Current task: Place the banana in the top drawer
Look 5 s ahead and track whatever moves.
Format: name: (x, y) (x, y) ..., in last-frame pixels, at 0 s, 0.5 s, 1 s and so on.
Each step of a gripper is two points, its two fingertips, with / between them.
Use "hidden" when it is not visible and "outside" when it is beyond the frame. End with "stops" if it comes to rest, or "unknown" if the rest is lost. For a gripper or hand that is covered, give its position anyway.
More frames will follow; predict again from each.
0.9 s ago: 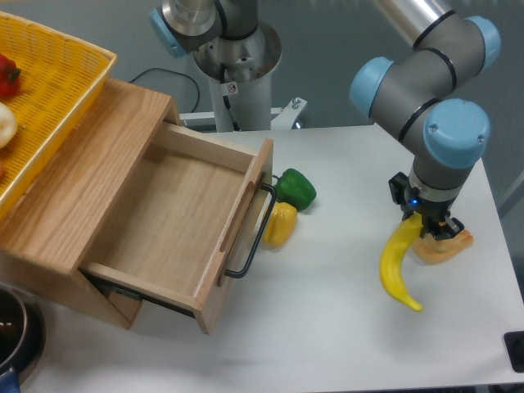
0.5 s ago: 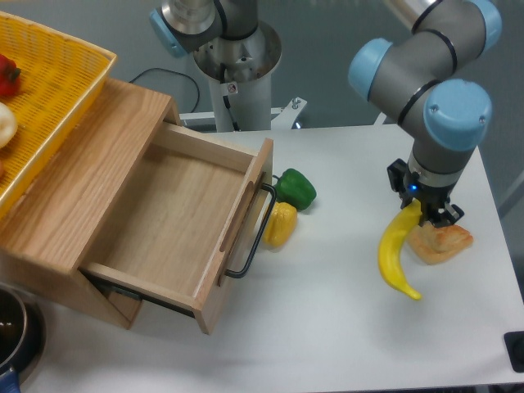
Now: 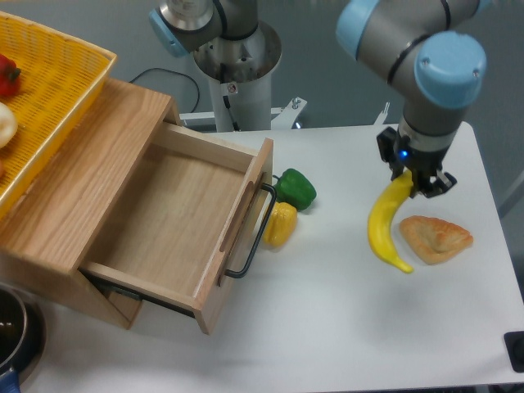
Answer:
yellow banana: (383, 221) (337, 203) (290, 185) (245, 178) (202, 188) (163, 198) (148, 210) (145, 214) (143, 216) (143, 218) (148, 221)
gripper: (410, 189)/(402, 182) (372, 163)/(362, 157) (326, 140)/(317, 134) (262, 146)/(253, 139) (226, 156)/(217, 148) (204, 164)/(195, 156) (185, 179)/(176, 170) (180, 186)/(171, 177) (178, 189)/(169, 179) (178, 190)/(169, 180) (188, 197)/(179, 187)

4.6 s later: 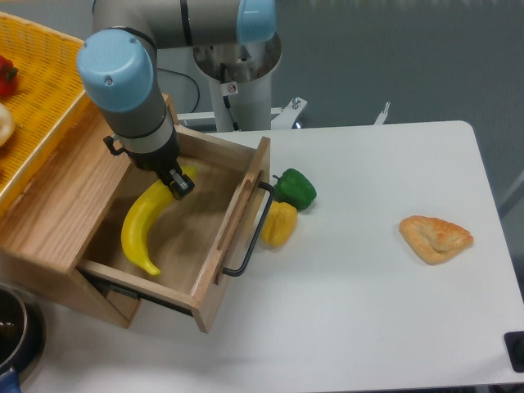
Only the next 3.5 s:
yellow banana: (142, 219) (150, 221) (157, 224) (165, 225) (170, 224) stops
gripper: (178, 192)/(169, 181) (190, 198)/(180, 188) (193, 199)/(184, 189) (196, 201)/(183, 186) (199, 203)/(180, 182) (206, 194)/(185, 173) (221, 192)/(196, 171) (254, 190)/(211, 162)

